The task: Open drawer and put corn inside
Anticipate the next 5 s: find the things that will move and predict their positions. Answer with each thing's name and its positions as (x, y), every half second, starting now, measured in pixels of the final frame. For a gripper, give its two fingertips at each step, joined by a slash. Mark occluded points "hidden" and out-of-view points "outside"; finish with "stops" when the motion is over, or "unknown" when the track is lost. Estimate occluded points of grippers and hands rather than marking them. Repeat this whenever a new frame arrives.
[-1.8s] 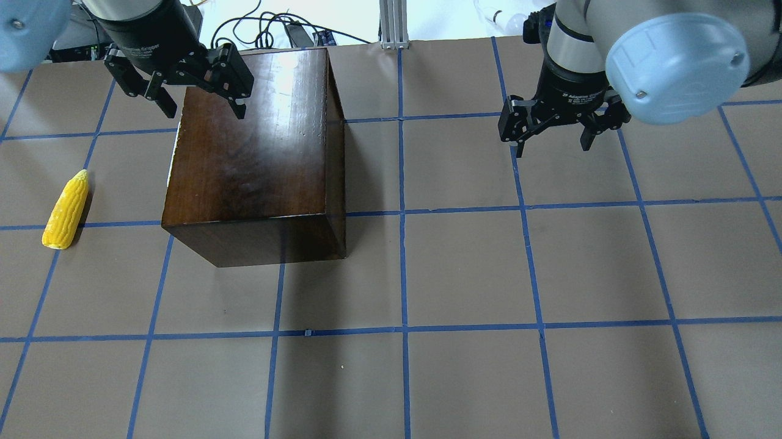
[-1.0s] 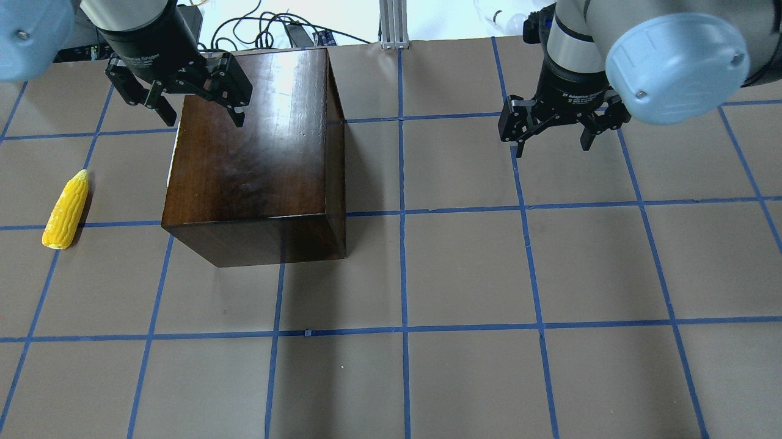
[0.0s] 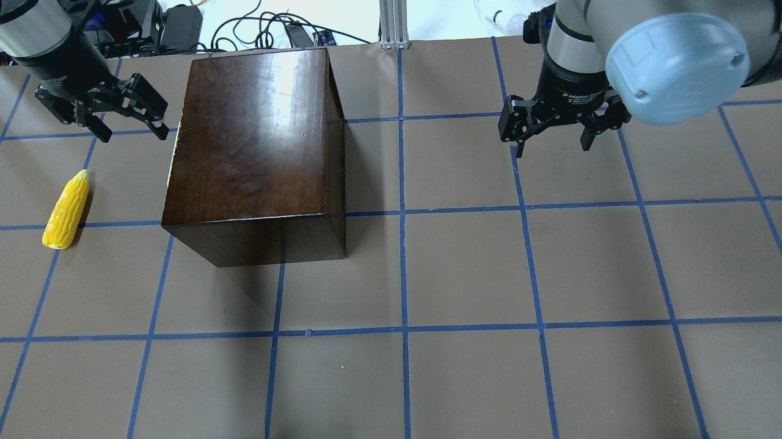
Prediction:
robot's left gripper: (112, 139)/(165, 136) (108, 146)/(155, 143) (114, 155)/(156, 149) (128, 157)/(165, 148) (137, 159)/(172, 148) (142, 162)/(176, 151) (146, 167)/(180, 156) (149, 170)/(183, 158) (150, 171)/(183, 159) (149, 167)/(183, 156) (147, 164)/(181, 153)

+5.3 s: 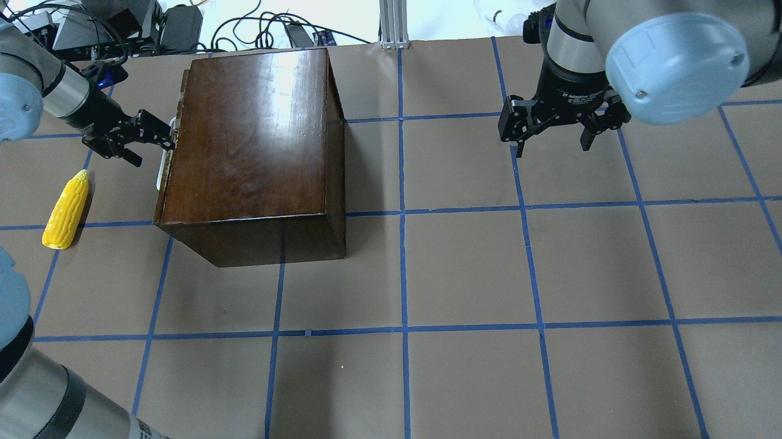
wooden drawer with pale interior: (199, 156) (188, 157) (176, 159) (169, 160) (161, 161) (154, 163) stops
robot's left gripper: (143, 163)/(177, 152) (133, 165)/(166, 154) (124, 170)/(157, 158) (115, 171)/(148, 158) (102, 173)/(136, 159) (96, 174)/(129, 161) (93, 174)/(126, 161) (90, 173)/(124, 159) (81, 163)/(116, 150) (48, 159)/(89, 148) (32, 162)/(75, 155)

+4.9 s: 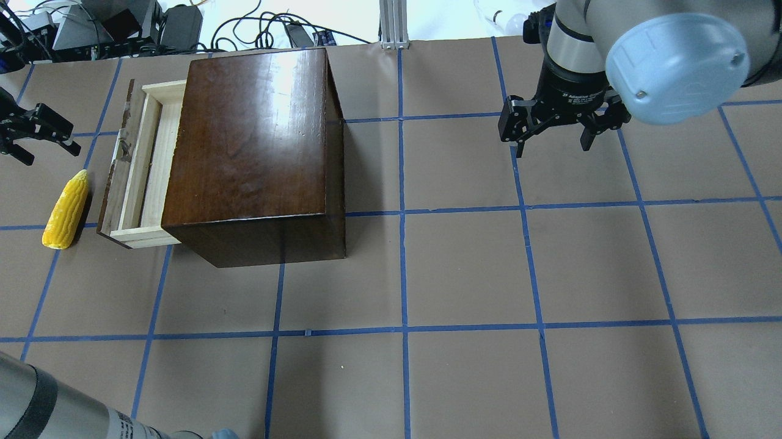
yellow corn cob: (66, 211) (66, 211) (66, 211) (66, 211) (65, 211) (62, 210) (50, 195) (45, 174) (49, 144) (67, 120) (109, 117)
robot's left gripper: (34, 161)/(77, 153) (28, 169)/(72, 167) (31, 194)/(69, 196) (40, 214)/(74, 220) (47, 219)/(79, 225) (57, 221)/(72, 224) (52, 214)/(63, 216) (30, 187)/(42, 190) (29, 159)/(43, 161) (63, 132)/(78, 133) (114, 128)/(129, 128)

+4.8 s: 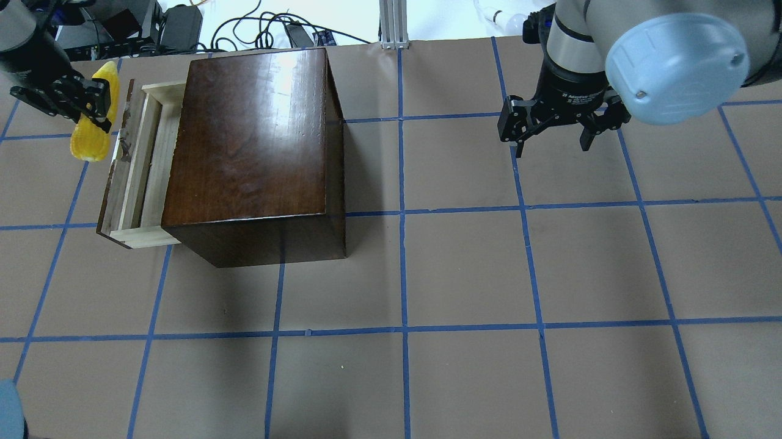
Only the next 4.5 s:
yellow corn cob: (95, 113) (123, 121) (137, 128) (152, 152) (155, 162) stops
robot's left gripper: (92, 129)/(107, 129) (125, 133)/(139, 133) (134, 142)/(148, 142) (127, 142)/(156, 142) (110, 133)/(158, 132) (105, 123)/(158, 122) (147, 114)/(206, 115) (182, 131)/(247, 137) (192, 133)/(256, 138) (167, 123)/(231, 123)

